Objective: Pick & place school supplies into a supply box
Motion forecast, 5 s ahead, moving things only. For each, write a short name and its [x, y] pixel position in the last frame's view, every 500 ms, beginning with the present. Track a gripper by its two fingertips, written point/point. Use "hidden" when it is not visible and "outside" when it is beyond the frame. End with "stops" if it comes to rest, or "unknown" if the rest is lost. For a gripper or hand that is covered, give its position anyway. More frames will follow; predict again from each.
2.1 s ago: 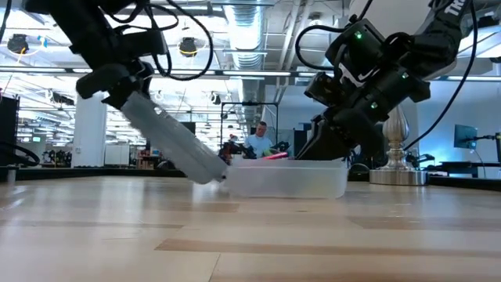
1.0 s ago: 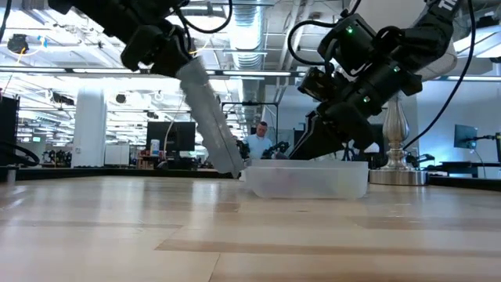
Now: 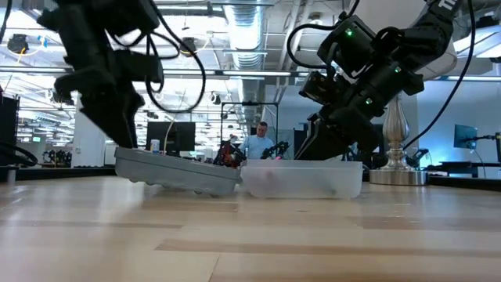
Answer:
clear plastic supply box with grey hinged lid: [242, 175] [246, 174] [253, 168] [264, 157] [273, 150] [283, 149] [293, 150] [301, 159] [309, 169] [302, 169] [296, 169]
robot's left gripper: [136, 149]/[132, 149] [152, 184]/[147, 186] [168, 174]/[165, 176] [191, 141]/[188, 142] [217, 100]/[214, 100] [244, 104]/[243, 103] [258, 108]/[257, 107] [254, 114]/[253, 114] [254, 115]/[253, 115] [249, 123]/[248, 123] [240, 136]/[239, 137]
robot's right gripper: [294, 167]/[293, 165] [293, 166]/[291, 164] [295, 169]/[294, 167] [295, 169]/[294, 167] [294, 169]/[293, 167] [293, 167]/[291, 166] [293, 167]/[292, 166] [301, 134]/[299, 134] [337, 116]/[336, 114] [313, 144]/[312, 142] [300, 151]/[299, 149]

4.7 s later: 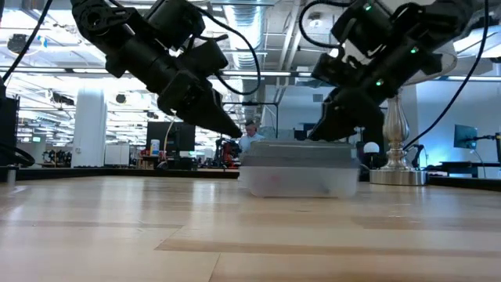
clear plastic supply box with grey hinged lid: [299, 169] [295, 169] [294, 169] [294, 169] [294, 169] [292, 169] [283, 168] [278, 168] [268, 168] stops
robot's left gripper: [243, 132]/[242, 133] [240, 136]/[239, 137] [244, 111]/[243, 112] [205, 60]/[202, 60] [176, 76]/[172, 74] [173, 73]/[168, 71] [171, 79]/[167, 77] [170, 82]/[166, 80] [167, 93]/[163, 92] [168, 80]/[166, 79] [150, 81]/[147, 80]
robot's right gripper: [307, 151]/[306, 149] [302, 143]/[302, 142] [310, 64]/[307, 64] [363, 60]/[360, 62] [366, 102]/[363, 104] [330, 146]/[327, 146] [322, 156]/[320, 156] [315, 160]/[314, 160] [306, 159]/[305, 159] [307, 136]/[305, 136] [345, 115]/[342, 116]

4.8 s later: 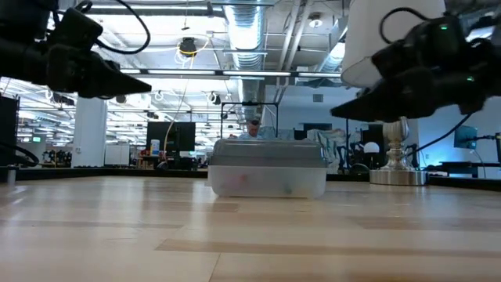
robot's left gripper: [152, 86]/[149, 86] [147, 83]/[144, 82] [141, 84]/[139, 84] [138, 86]/[136, 86] [135, 91]/[134, 91] [133, 79]/[131, 78] [124, 48]/[118, 45] [128, 61]/[122, 58] stops
robot's right gripper: [331, 114]/[328, 114] [351, 116]/[348, 116] [360, 86]/[356, 87] [375, 80]/[372, 81] [380, 82]/[378, 83] [391, 74]/[389, 76] [400, 68]/[396, 70] [397, 74]/[393, 75] stops

